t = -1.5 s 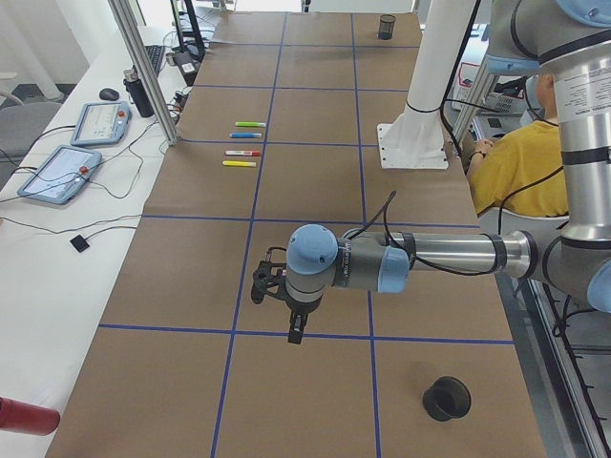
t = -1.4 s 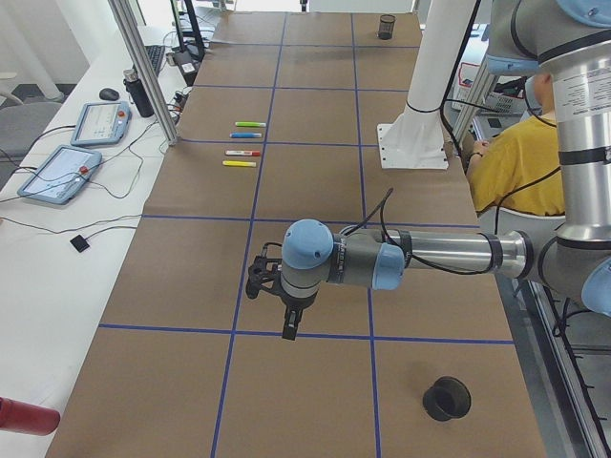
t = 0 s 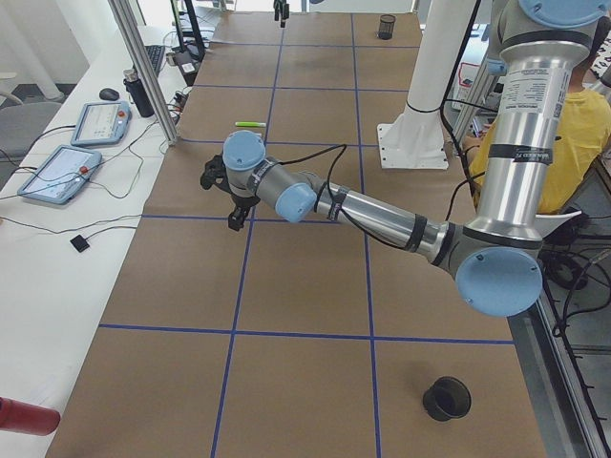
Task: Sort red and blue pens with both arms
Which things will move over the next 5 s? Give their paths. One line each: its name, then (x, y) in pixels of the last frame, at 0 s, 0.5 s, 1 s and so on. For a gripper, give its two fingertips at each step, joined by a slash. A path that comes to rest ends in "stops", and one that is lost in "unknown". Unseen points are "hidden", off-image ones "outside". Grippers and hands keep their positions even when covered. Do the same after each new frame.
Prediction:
red and white pen: hidden hidden hidden (243, 153) (243, 153) (243, 153) (243, 153) (243, 152) (243, 152) (244, 146) (246, 133)
left gripper: (233, 229)/(238, 225) (236, 195)/(240, 192) (236, 178)/(240, 176) (236, 163)/(240, 161) (241, 160)/(244, 158) (246, 158)/(248, 155) (251, 156)/(252, 152) (253, 155)/(254, 152) (255, 155)/(256, 152) (258, 149)/(258, 146) (262, 137)/(262, 134)

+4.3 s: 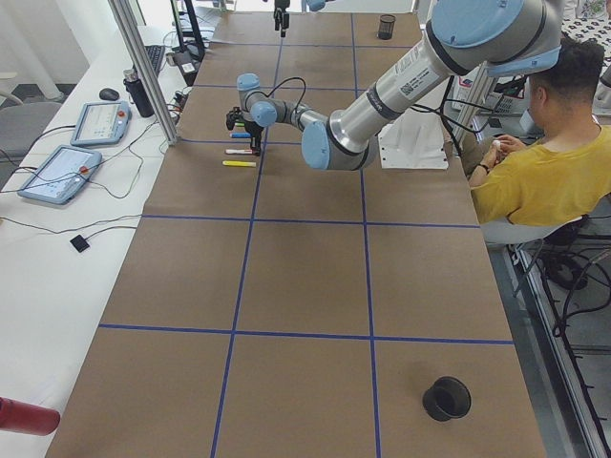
red and white pen: (243, 152) (245, 139) (248, 126) (249, 137) (250, 154) (252, 172) (293, 235) (334, 297) (373, 336) (410, 354) (447, 372)
left gripper: (257, 155)/(257, 152) (260, 142)/(260, 139) (264, 130)/(264, 127) (267, 143)/(267, 138) (270, 161)/(271, 157) (274, 181)/(276, 176) (321, 239)/(321, 234) (368, 297)/(367, 291) (404, 330)/(403, 324) (431, 341)/(432, 337) (459, 352)/(461, 349)

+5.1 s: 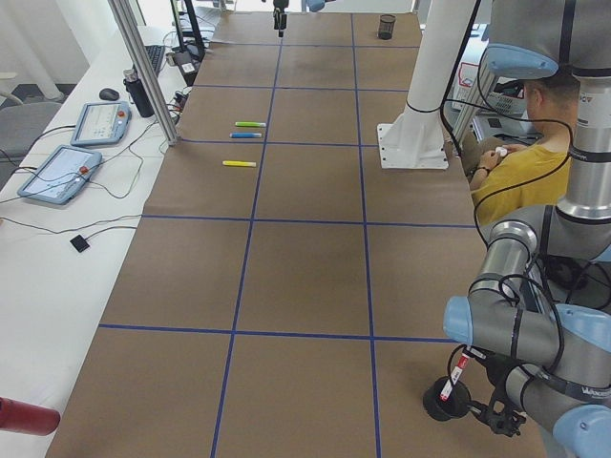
red and white pen: (455, 376) (455, 379) (451, 385) (447, 391) stops
left gripper: (465, 355)/(468, 352) (462, 362)/(465, 359) (458, 368)/(461, 365) (453, 375)/(457, 371) (446, 370)/(451, 366) (440, 365)/(445, 360) (421, 377)/(429, 371) (390, 407)/(403, 399) (355, 389)/(366, 382) (320, 361)/(326, 354) (286, 334)/(287, 327)
right gripper: (281, 37)/(281, 34) (281, 37)/(281, 34) (281, 37)/(281, 34) (281, 36)/(281, 33) (281, 37)/(281, 34) (281, 37)/(281, 34) (281, 37)/(281, 34) (281, 37)/(281, 34) (274, 52)/(274, 49) (266, 71)/(266, 67) (258, 89)/(259, 86)

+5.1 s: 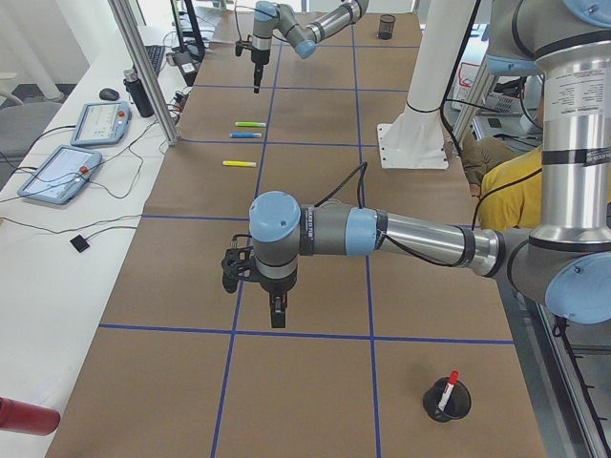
right gripper: (256, 94)/(257, 90) (256, 109)/(256, 105) (255, 124)/(256, 120) (255, 136)/(256, 132) stops

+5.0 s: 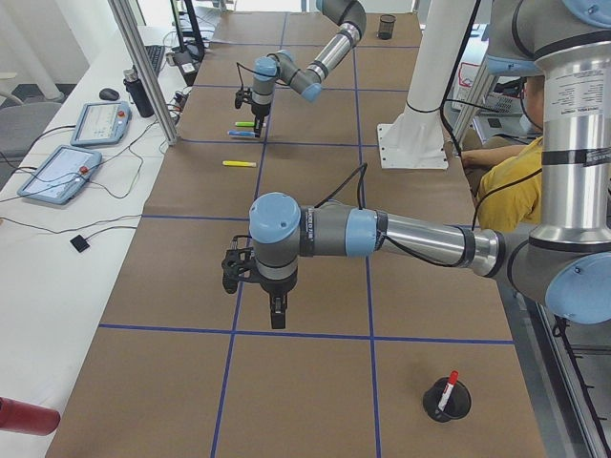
blue pen: (243, 134) (230, 123) (234, 97) (241, 68) (252, 39) (291, 17) (324, 8) (352, 9) (375, 12) (381, 16) hidden
right gripper: (257, 136)/(258, 134) (245, 126)/(245, 123) (249, 99)/(249, 96) (255, 70)/(255, 67) (266, 40)/(266, 37) (303, 17)/(304, 14) (335, 8)/(336, 5) (363, 11)/(364, 8) (385, 14)/(386, 11) (390, 17)/(390, 14) outside

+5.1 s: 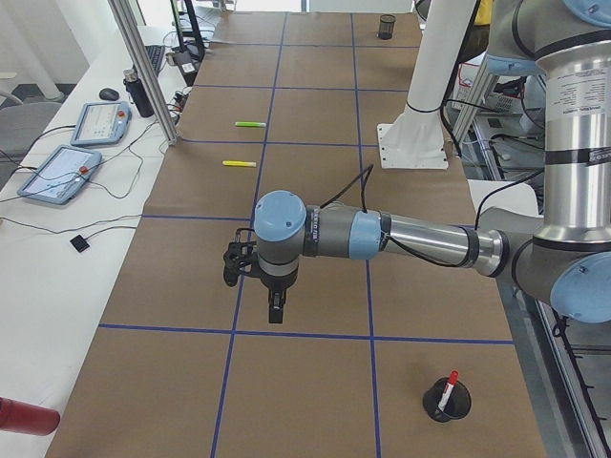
blue pen: hidden hidden (388, 6) (389, 14) (388, 22) stops
right gripper: outside outside (393, 1)/(395, 0) (395, 7)/(397, 6) (401, 7)/(402, 4) (401, 5)/(403, 3) (399, 4)/(401, 2) outside outside outside (316, 6)/(316, 3)

